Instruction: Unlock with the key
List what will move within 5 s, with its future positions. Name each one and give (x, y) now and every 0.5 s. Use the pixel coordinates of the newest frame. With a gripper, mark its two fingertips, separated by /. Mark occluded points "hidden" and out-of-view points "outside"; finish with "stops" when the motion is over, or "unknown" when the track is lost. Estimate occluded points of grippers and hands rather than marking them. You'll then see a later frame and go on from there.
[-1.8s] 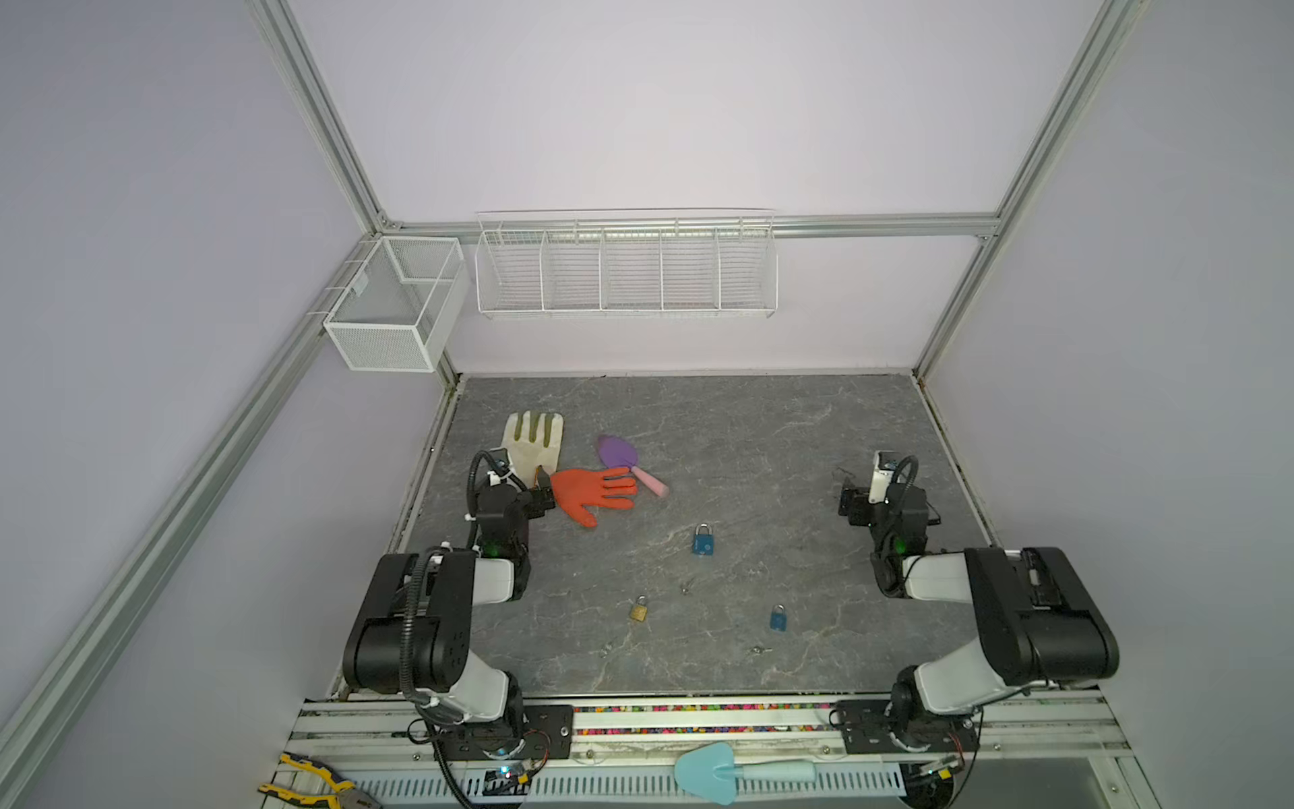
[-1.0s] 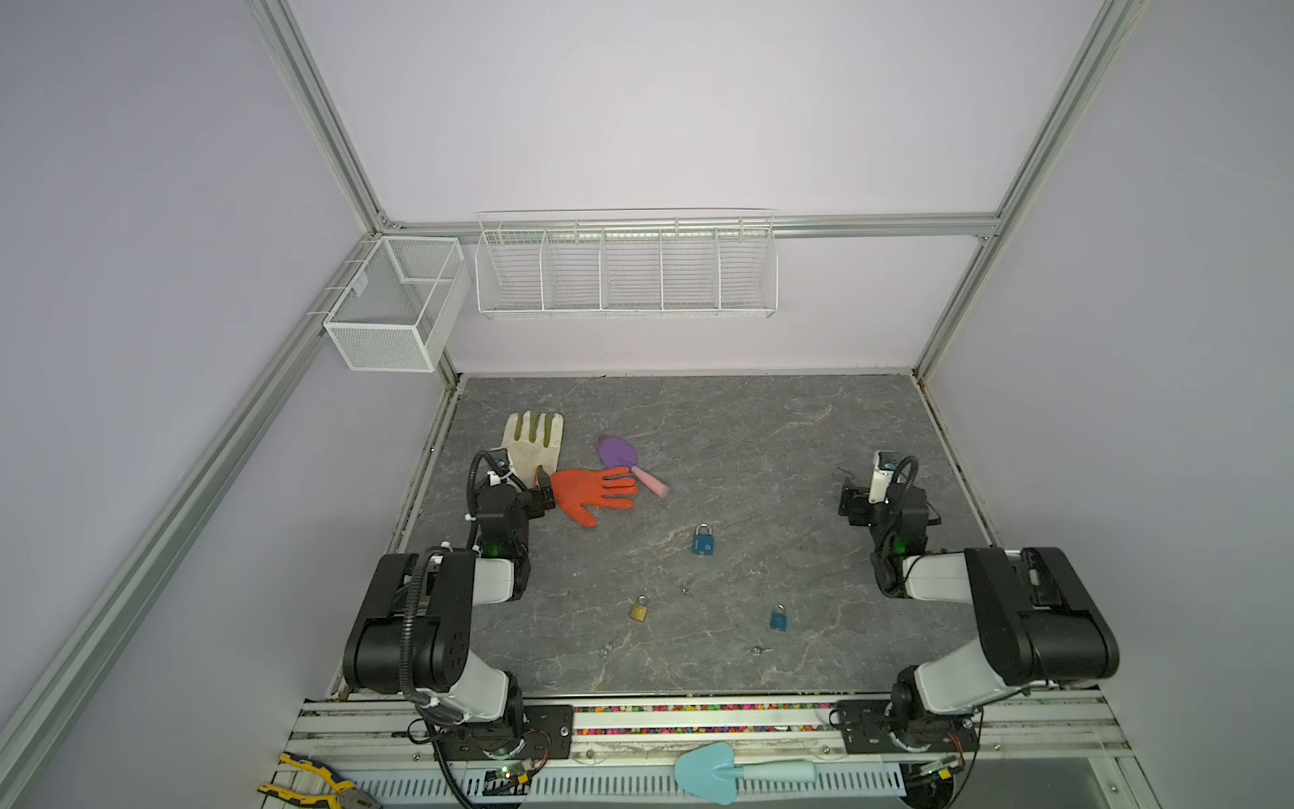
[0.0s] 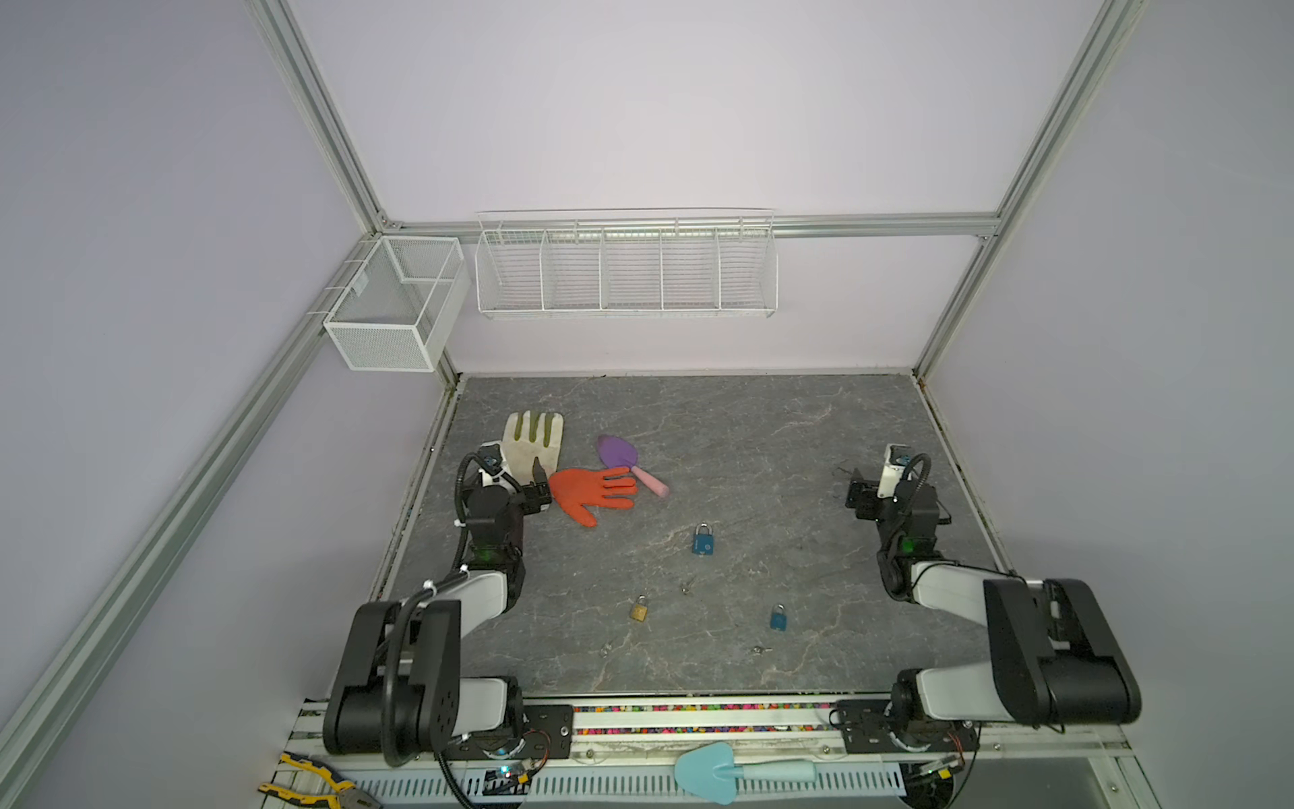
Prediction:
robot's left gripper: (485, 471)/(537, 462) (470, 466)/(520, 446) (504, 489)/(539, 463) (551, 534)/(588, 510) (577, 558)/(616, 537) (571, 560)/(611, 536) (572, 561)/(611, 537) (569, 562)/(609, 538) (570, 562)/(610, 538) (574, 562)/(612, 536) (589, 547)/(621, 518)
robot's right gripper: (855, 472)/(902, 476) (879, 459)/(922, 480) (814, 485)/(856, 498) (714, 551)/(761, 541) (676, 589)/(712, 578) (676, 593)/(695, 587) (674, 591)/(686, 587) (676, 587)/(684, 585) (678, 588)/(685, 586) (682, 587)/(684, 586) (683, 573)/(685, 572)

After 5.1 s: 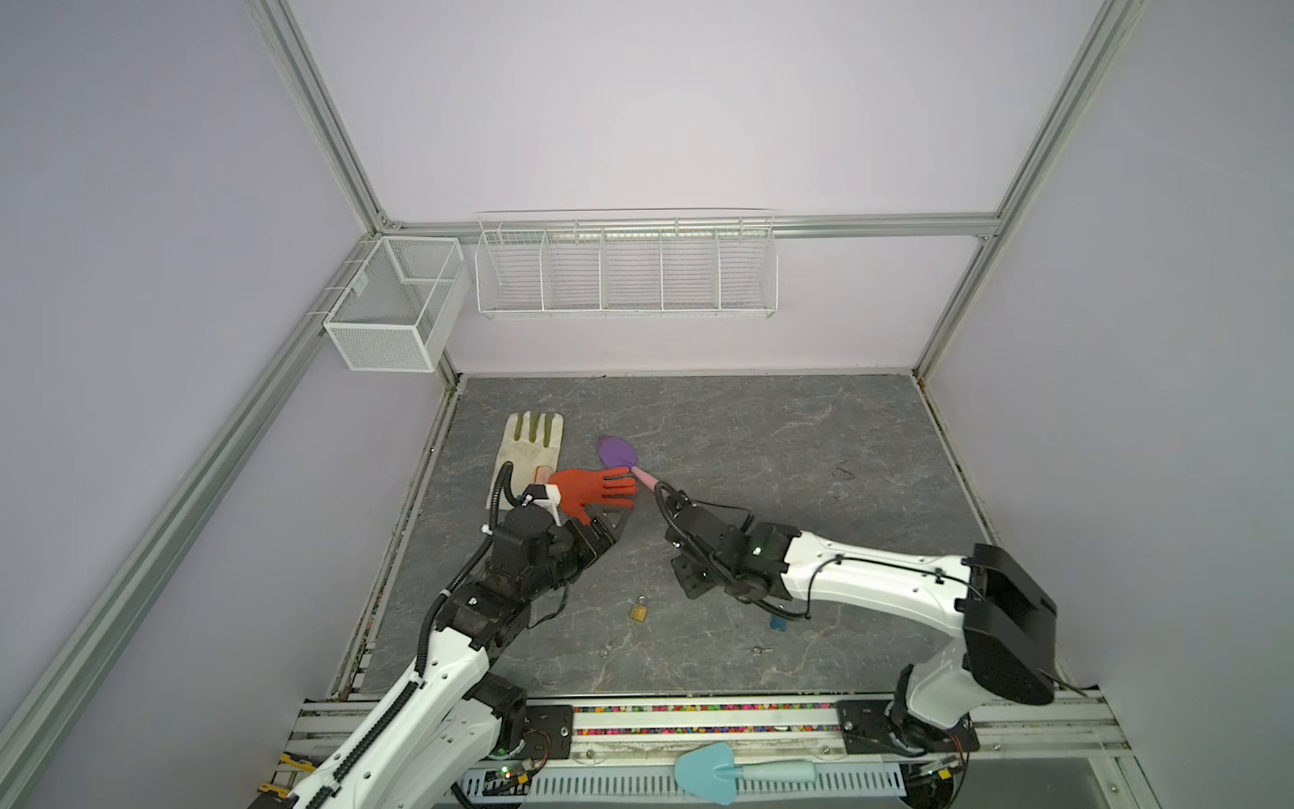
small silver key: hidden hidden hidden hidden (639, 470) (635, 475) (639, 473) (639, 473) (638, 463) (633, 424) (701, 424)
robot's left gripper: (597, 542)/(627, 512) (659, 517)/(683, 484) (683, 516)/(692, 474) (664, 497)/(657, 454) (653, 491)/(637, 453) (639, 482)/(628, 459) (637, 480)/(633, 469) (636, 477)/(634, 471) (635, 473)/(635, 471) (625, 429)/(625, 427) (705, 411)/(707, 411)
robot's right gripper: (685, 561)/(688, 559) (709, 525)/(711, 523) (711, 497)/(713, 495) (668, 471)/(670, 469) (639, 473)/(641, 471) (638, 477)/(639, 475) (641, 477)/(642, 475) (641, 478)/(643, 475) (640, 480)/(645, 474) (676, 463)/(697, 447) (709, 445)/(717, 442)

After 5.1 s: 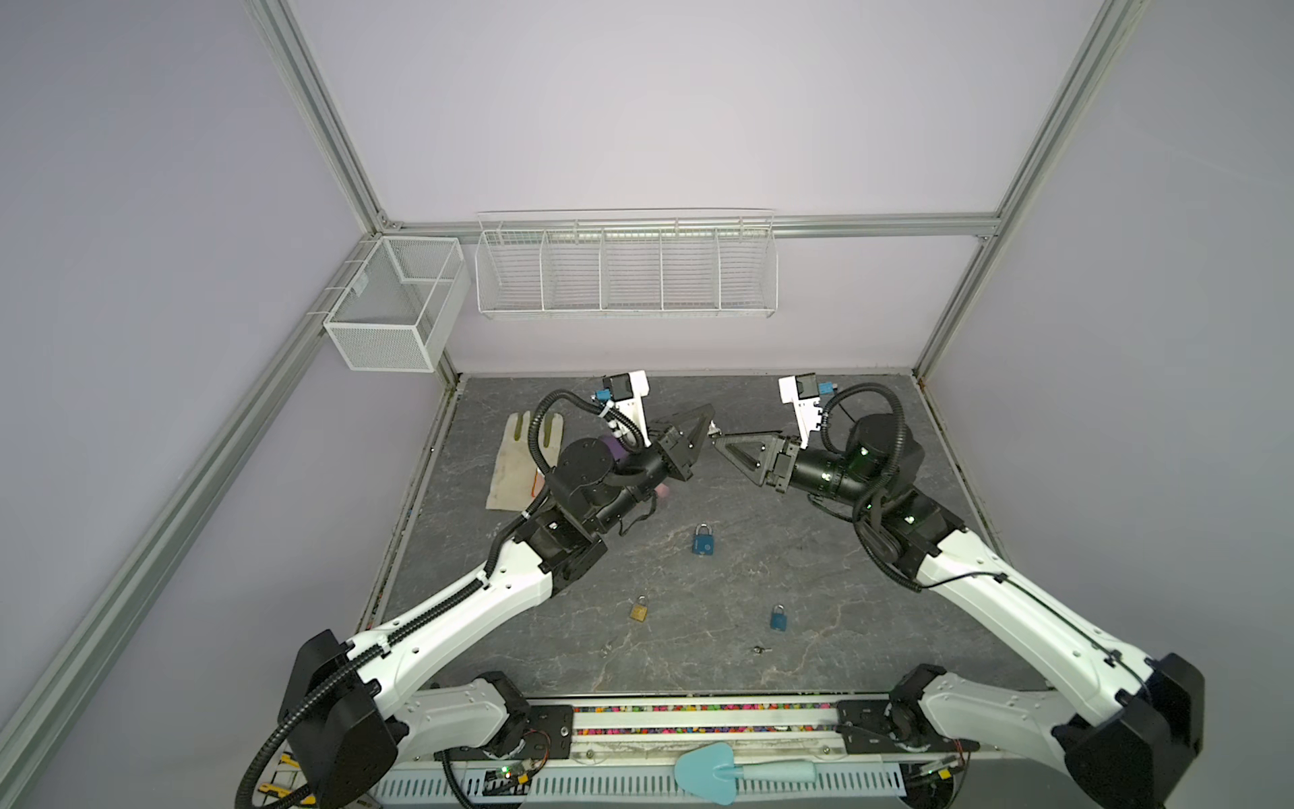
small silver key: (712, 425) (720, 419) (718, 415) (718, 413) (718, 413) (712, 417) (712, 431) hidden (770, 546) stops
robot's left gripper: (710, 409)/(711, 409) (720, 403)/(722, 403) (717, 398)/(718, 399) (716, 398)/(718, 398) (714, 398)/(715, 398) (709, 403)/(711, 403) (654, 411)/(672, 412) (671, 491)/(704, 492) (694, 535)/(729, 539) (690, 549)/(723, 552) (693, 547)/(719, 549)
robot's right gripper: (714, 443)/(722, 440) (717, 430)/(718, 426) (718, 424)/(718, 422) (713, 423)/(712, 421) (713, 422)/(712, 421) (710, 426)/(710, 426) (713, 444)/(714, 443) (762, 528)/(763, 528) (776, 556)/(777, 556) stops

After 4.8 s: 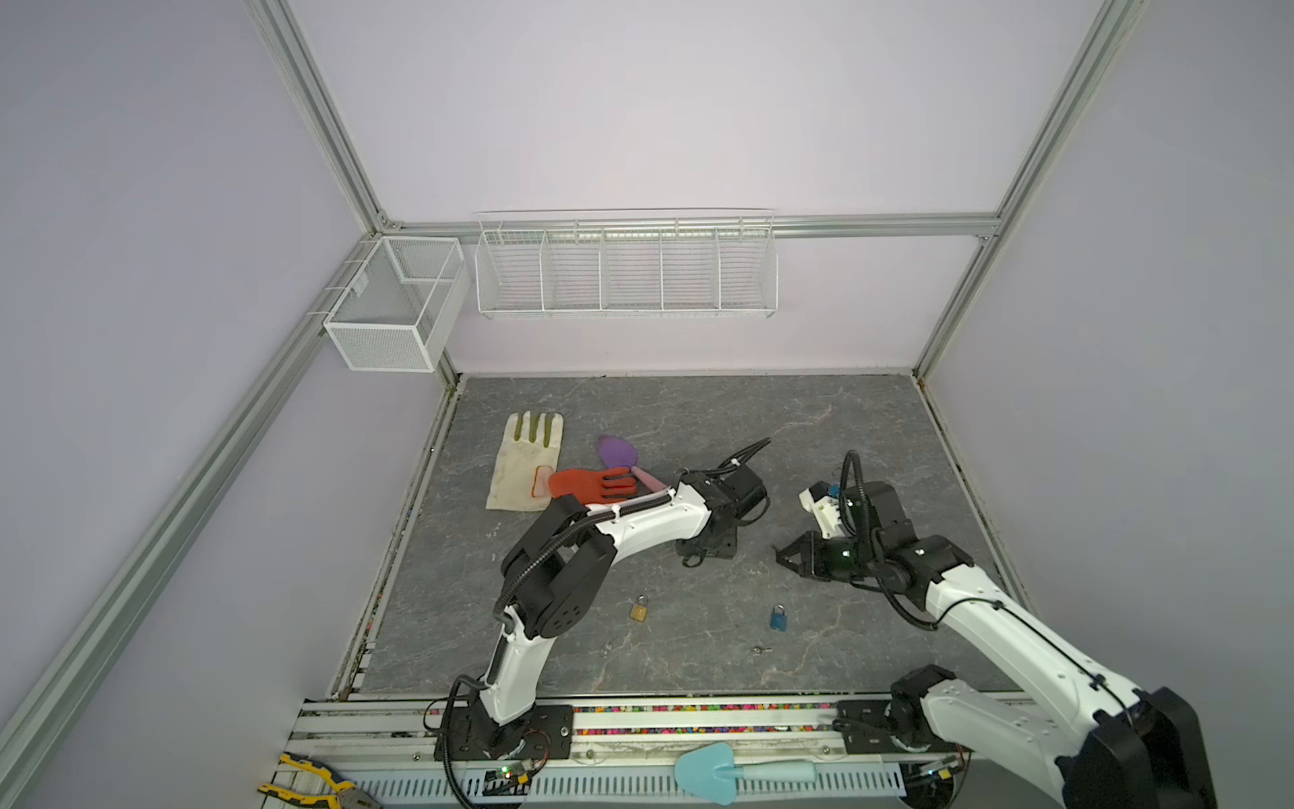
robot's left gripper: (692, 547)/(721, 548) (695, 543)/(718, 544) (694, 543)/(716, 544) (695, 545)/(714, 546) (695, 524)/(714, 522) (682, 492)/(697, 481) (663, 483)/(675, 468) stops
robot's right gripper: (777, 559)/(779, 559) (777, 558)/(779, 558) (777, 558)/(779, 558) (776, 556)/(778, 557) (766, 551)/(769, 550) (740, 531)/(743, 530) (696, 507)/(699, 506) (677, 502)/(679, 501) stops

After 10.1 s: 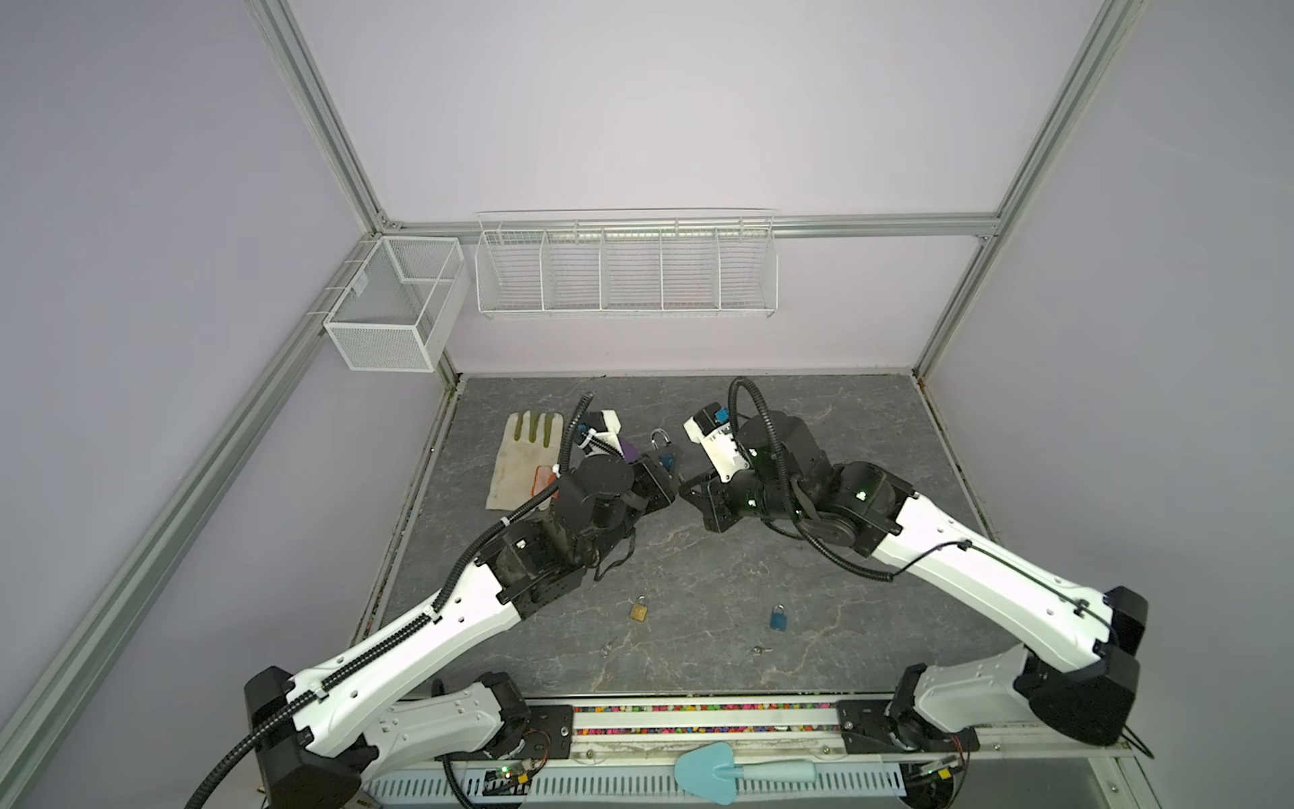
large blue padlock: (665, 449) (657, 454) (647, 459) (642, 462) (638, 465) (639, 464) (644, 450) (647, 447) (649, 445) (636, 460) (647, 484)
robot's left gripper: (662, 462)/(678, 455) (657, 468)/(671, 458) (647, 472)/(659, 460) (646, 475)/(657, 462) (644, 477)/(652, 462) (645, 479)/(653, 464) (651, 461)/(658, 449) (652, 448)/(658, 438) (647, 446)/(659, 439) (628, 464)/(647, 464) (643, 494)/(662, 501)
robot's right gripper: (681, 489)/(683, 487) (677, 490)/(679, 488) (670, 490)/(673, 488) (670, 489)/(672, 487) (662, 487)/(664, 486) (656, 484)/(659, 483) (658, 471)/(660, 470) (658, 459)/(660, 459) (661, 459)/(676, 455) (696, 466)/(731, 455) (673, 461)/(716, 448)

